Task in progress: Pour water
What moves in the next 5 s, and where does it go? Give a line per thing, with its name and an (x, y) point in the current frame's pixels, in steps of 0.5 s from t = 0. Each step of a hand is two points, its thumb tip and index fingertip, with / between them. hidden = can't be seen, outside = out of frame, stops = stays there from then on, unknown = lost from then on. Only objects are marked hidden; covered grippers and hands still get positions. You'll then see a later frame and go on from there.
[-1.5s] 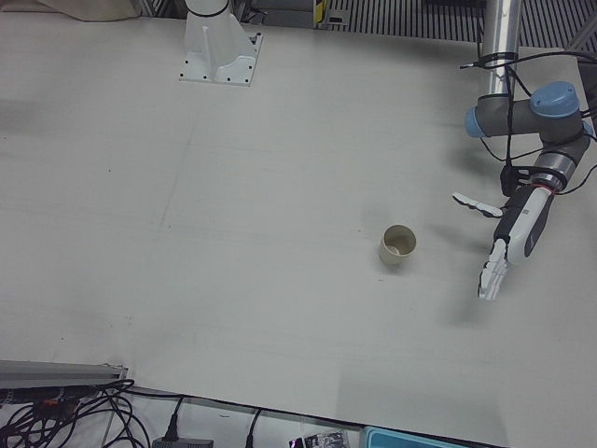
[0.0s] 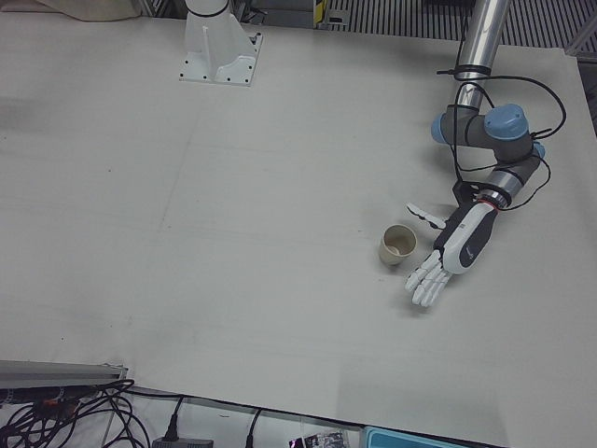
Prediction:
beige cup: (397, 245) (394, 245) (391, 245) (389, 245) (374, 241) (360, 236) (350, 226) (340, 216) (336, 212) stops
white five-fingered robot hand: (409, 205)/(408, 287) (394, 209)/(387, 288) (385, 213)/(376, 276) (380, 217)/(371, 257) (362, 220)/(355, 252) (345, 220)/(340, 247) (333, 210)/(329, 238) (321, 200)/(317, 230) (317, 195)/(313, 226) stops

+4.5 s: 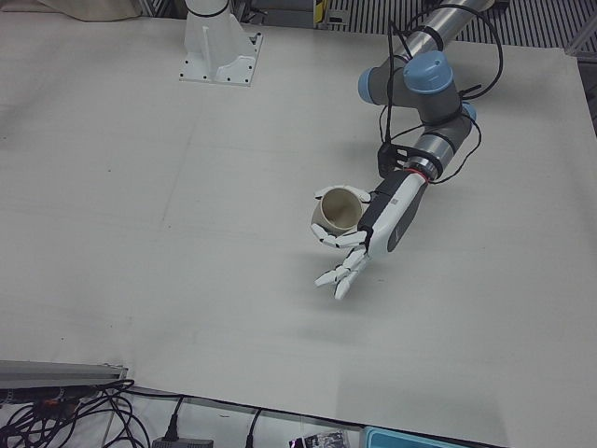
beige cup: (336, 211) (337, 212) (338, 212) (295, 210) (231, 199) (161, 170) (91, 141) (64, 139) (49, 145) (55, 152) (61, 159)
white five-fingered robot hand: (316, 194)/(312, 225) (318, 196)/(314, 226) (318, 196)/(314, 226) (284, 190)/(270, 224) (229, 177)/(204, 213) (165, 153)/(137, 185) (100, 129)/(70, 157) (75, 130)/(44, 156) (62, 138)/(29, 161) (67, 144)/(34, 168) (73, 151)/(41, 174)

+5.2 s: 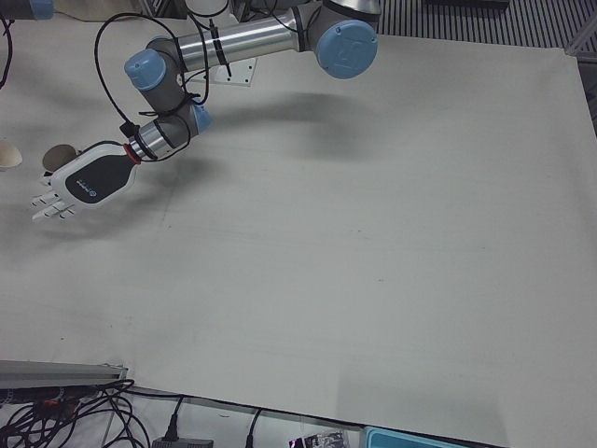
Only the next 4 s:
beige cup: (63, 161) (83, 179) (102, 197) (145, 207) (205, 216) (278, 227) (337, 235) (355, 239) (373, 243)
white five-fingered robot hand: (75, 153)/(43, 176) (89, 165)/(60, 193) (103, 177)/(78, 210) (146, 185)/(119, 220) (202, 195)/(179, 229) (268, 208)/(254, 237) (323, 218)/(315, 245) (342, 218)/(335, 249) (361, 218)/(354, 254)

